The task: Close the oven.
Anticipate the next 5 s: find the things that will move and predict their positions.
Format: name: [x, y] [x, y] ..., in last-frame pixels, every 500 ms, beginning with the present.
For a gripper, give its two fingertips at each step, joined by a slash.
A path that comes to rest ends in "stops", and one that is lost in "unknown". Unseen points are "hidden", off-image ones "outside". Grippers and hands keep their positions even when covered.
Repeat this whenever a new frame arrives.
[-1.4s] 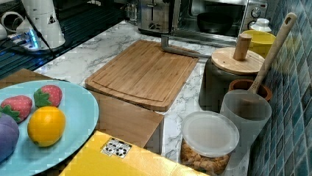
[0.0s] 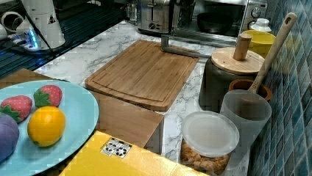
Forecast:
toaster oven door: [201, 42] [201, 42] [201, 42] [201, 42] [201, 42] [201, 42] [201, 42] [201, 42] [201, 40] [203, 33] [205, 25]
robot gripper: [177, 6]/[186, 17] [168, 13]/[181, 23] [163, 23]/[177, 31] [163, 37]/[175, 45] [163, 52]/[174, 59] [168, 51]/[178, 59] [172, 51]/[182, 58] [175, 50]/[185, 57] [176, 42]/[188, 49] [182, 26]/[194, 35] [190, 8]/[203, 19]

